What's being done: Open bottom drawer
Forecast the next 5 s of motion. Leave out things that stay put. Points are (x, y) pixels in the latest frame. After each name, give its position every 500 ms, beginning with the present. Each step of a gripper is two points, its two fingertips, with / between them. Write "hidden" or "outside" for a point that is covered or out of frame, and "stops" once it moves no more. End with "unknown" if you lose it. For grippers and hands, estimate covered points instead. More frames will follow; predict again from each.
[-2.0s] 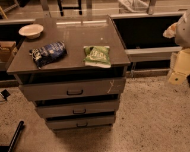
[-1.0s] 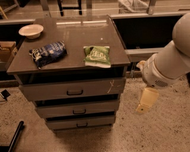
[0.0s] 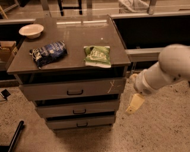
robot gripper with yellow fingers: (130, 78)/(126, 115) (129, 84)/(123, 117) (123, 92)/(118, 122) (117, 100)/(115, 130) (115, 110)/(117, 140) (112, 110)/(114, 141) (110, 111)/(111, 141) (109, 109)/(109, 139) (103, 114)/(105, 142) (99, 119)/(102, 145) (98, 121)/(101, 147)

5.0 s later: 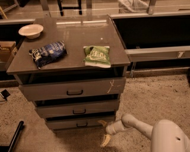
grey drawer with black handle: (81, 122) (81, 122) (81, 122) (81, 122) (81, 122) (81, 123) (81, 123) (81, 124) (81, 124) stops
robot gripper with yellow fingers: (98, 121)/(101, 147) (100, 117)/(102, 143) (102, 114)/(104, 138) (103, 112)/(105, 135) (103, 113)/(104, 132) (102, 115)/(104, 132) (102, 117)/(104, 134) (101, 118)/(105, 140) (100, 118)/(104, 139) (100, 121)/(102, 137) (101, 124)/(102, 137)

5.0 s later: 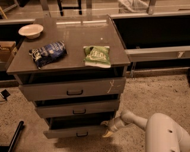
grey drawer with black handle: (81, 126) (81, 127) (81, 127) (81, 127) (81, 127) (81, 129) (81, 134) (81, 134) (81, 134) (81, 134) (81, 136)
robot gripper with yellow fingers: (101, 124)/(102, 137) (101, 126)/(103, 139) (102, 120)/(106, 143) (103, 120)/(107, 144) (105, 125)/(108, 145) (106, 131)/(108, 145) (107, 141)/(110, 149) (106, 137)/(109, 147) (103, 134)/(105, 139) (102, 131)/(103, 135) (102, 128)/(103, 140)

